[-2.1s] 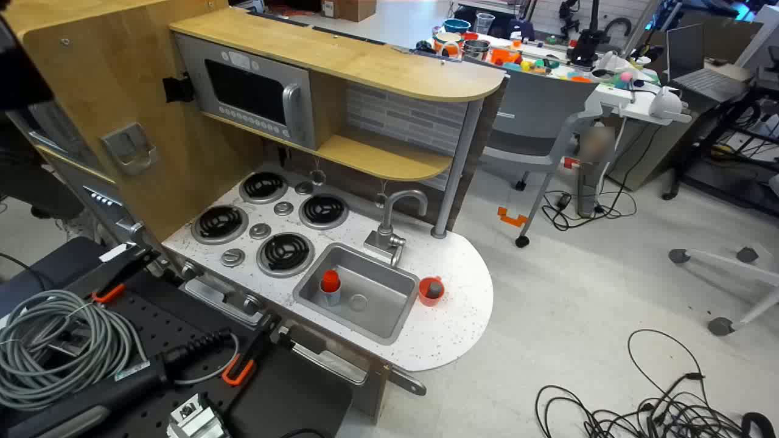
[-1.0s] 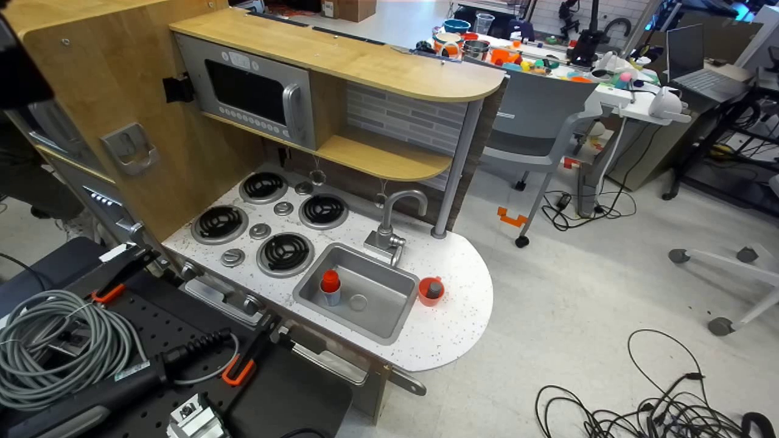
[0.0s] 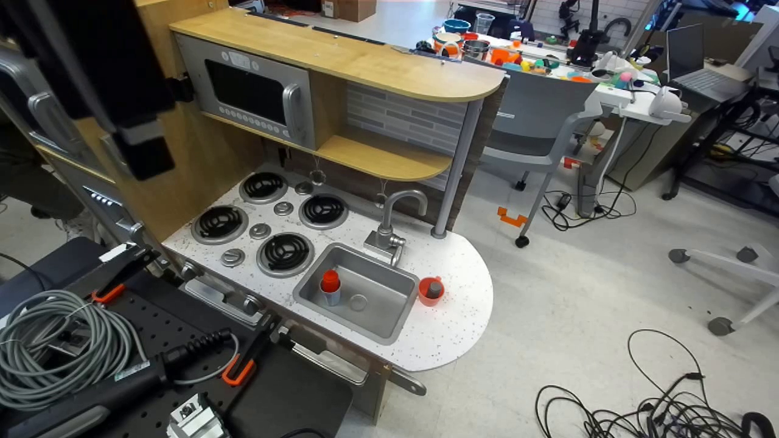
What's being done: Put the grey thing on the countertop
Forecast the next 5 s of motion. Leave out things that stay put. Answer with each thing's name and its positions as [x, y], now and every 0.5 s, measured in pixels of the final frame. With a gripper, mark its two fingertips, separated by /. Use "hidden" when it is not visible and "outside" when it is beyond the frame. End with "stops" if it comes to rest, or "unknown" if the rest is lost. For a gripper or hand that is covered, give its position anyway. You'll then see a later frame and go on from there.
gripper: [157, 174]/[95, 121] [325, 242]/[266, 213] [382, 276]/[331, 257] [427, 288]/[381, 272] [454, 297]/[410, 279] [461, 304]/[419, 287] [466, 300]/[426, 284] [466, 301]/[426, 286] [460, 291]/[421, 279] [456, 295]/[417, 283] [448, 290]/[420, 282]

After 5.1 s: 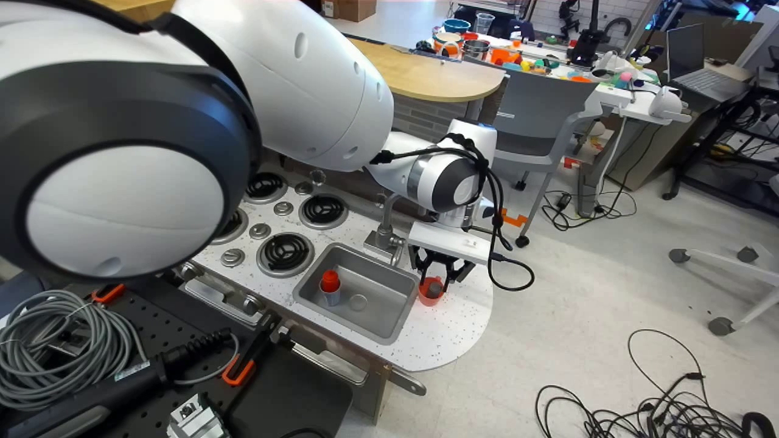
grey cylinder: [433, 293] [434, 287] [434, 286] [436, 278] [433, 298] [428, 325] [416, 343] [412, 347] [411, 336] stops
gripper: [446, 289]/[424, 283] [444, 284]/[431, 279] [444, 281]/[432, 276] [447, 272]/[434, 267] [448, 293]/[434, 286] [439, 321]/[425, 313] [428, 340]/[414, 332] [424, 343]/[411, 336] [422, 330]/[409, 324] [426, 336]/[400, 324] [437, 324]/[392, 306]

